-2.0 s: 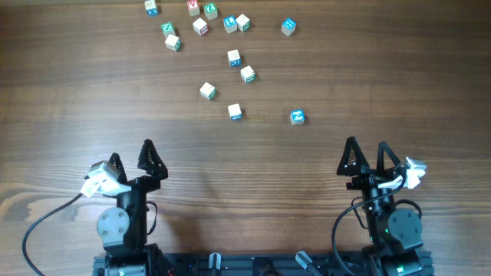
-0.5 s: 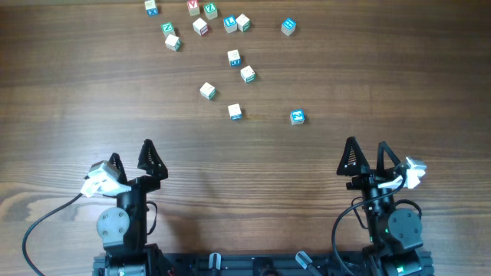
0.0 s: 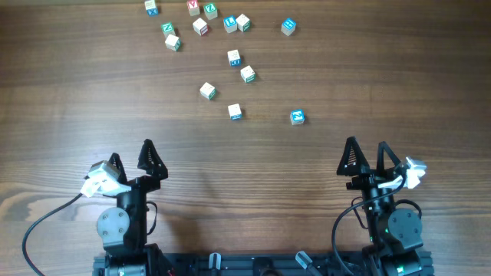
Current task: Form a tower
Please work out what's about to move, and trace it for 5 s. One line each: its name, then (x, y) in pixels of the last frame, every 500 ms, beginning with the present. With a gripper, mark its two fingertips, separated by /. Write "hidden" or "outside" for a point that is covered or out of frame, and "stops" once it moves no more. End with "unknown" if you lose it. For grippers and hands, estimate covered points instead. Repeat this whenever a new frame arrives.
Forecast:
robot's left gripper: (116, 154)/(147, 141) (116, 154)/(147, 141) (114, 152)/(145, 139) (81, 137)/(123, 129) (82, 63)/(124, 40) (118, 72)/(151, 48) (126, 74)/(157, 50) (126, 74)/(157, 50) (126, 74)/(157, 50) (125, 60)/(155, 35) (178, 47)/(178, 47)

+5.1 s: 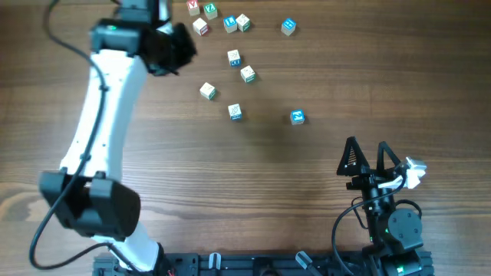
white block with blue side: (235, 112) (235, 112) (236, 112) (238, 112) (223, 113) (188, 117) (172, 115) stops
robot's left gripper: (190, 55)/(190, 55) (218, 95)/(240, 88) (233, 110)/(247, 107) (234, 112)/(243, 110) (234, 111)/(243, 110) (179, 116)/(189, 115) (171, 113)/(183, 111) (170, 114)/(186, 112) (198, 84)/(220, 76) (203, 91)/(217, 84) (201, 94)/(214, 88)

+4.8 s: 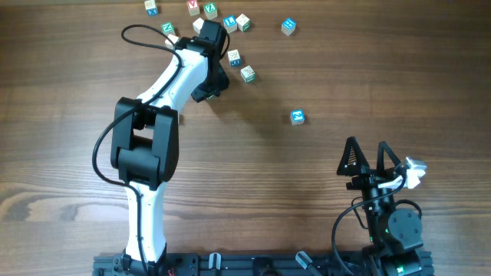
white block with green side: (208, 91) (208, 92) (208, 93) (208, 95) (198, 98) (172, 102) hidden hidden hidden hidden hidden
robot's left gripper: (203, 95)/(216, 88) (202, 92)/(212, 89) (203, 95)/(221, 92) (202, 93)/(213, 91) (194, 88)/(199, 87) (161, 93)/(169, 91) (168, 115)/(174, 114) (163, 108)/(170, 107) (165, 108)/(174, 107) (167, 112)/(176, 112) (164, 113)/(179, 112)

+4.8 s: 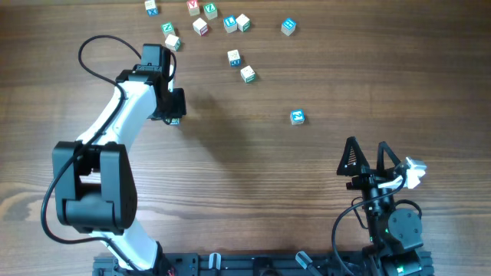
robot's left gripper: (167, 112)/(176, 111) (160, 115)/(183, 113) (164, 116)/(180, 115) (164, 115)/(179, 114) (134, 93)/(167, 81) (89, 110)/(117, 87) stops
robot's right gripper: (351, 137)/(381, 142) (351, 137)/(381, 142) (351, 137)/(381, 142) (351, 137)/(381, 142) (351, 137)/(381, 142) (351, 137)/(381, 142) (351, 137)/(381, 142) (351, 137)/(381, 142) (351, 137)/(381, 142) (357, 135)/(383, 139) (343, 93)/(387, 94)

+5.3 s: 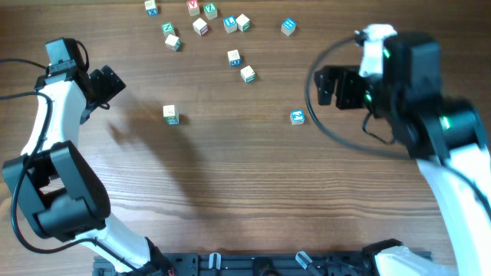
block with blue top: (297, 117) (297, 117) (297, 117) hidden hidden hidden hidden hidden (212, 124) stops
robot's right gripper: (316, 75)/(360, 72) (298, 98)/(323, 97) (286, 118)/(305, 116) (297, 117)/(309, 115) (301, 117)/(310, 115) (222, 69)/(232, 67) (155, 91)/(166, 87) (186, 109)/(195, 106) (207, 124)/(220, 122) (255, 91)/(287, 94) (336, 51)/(365, 65)

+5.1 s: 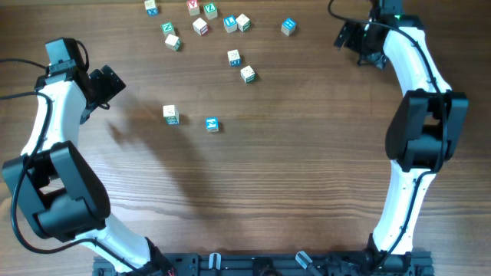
robot's left gripper: (89, 110)/(117, 87) (72, 75)/(100, 51) (119, 51)/(140, 29) (208, 81)/(230, 74) (221, 117)/(241, 113) (207, 120)/(225, 116) (203, 123)/(219, 119) (209, 124)/(219, 122) (204, 132)/(217, 130) (205, 134)/(215, 132) (169, 74)/(176, 73)
robot's right gripper: (340, 39)/(369, 53) (340, 28)/(369, 42) stops

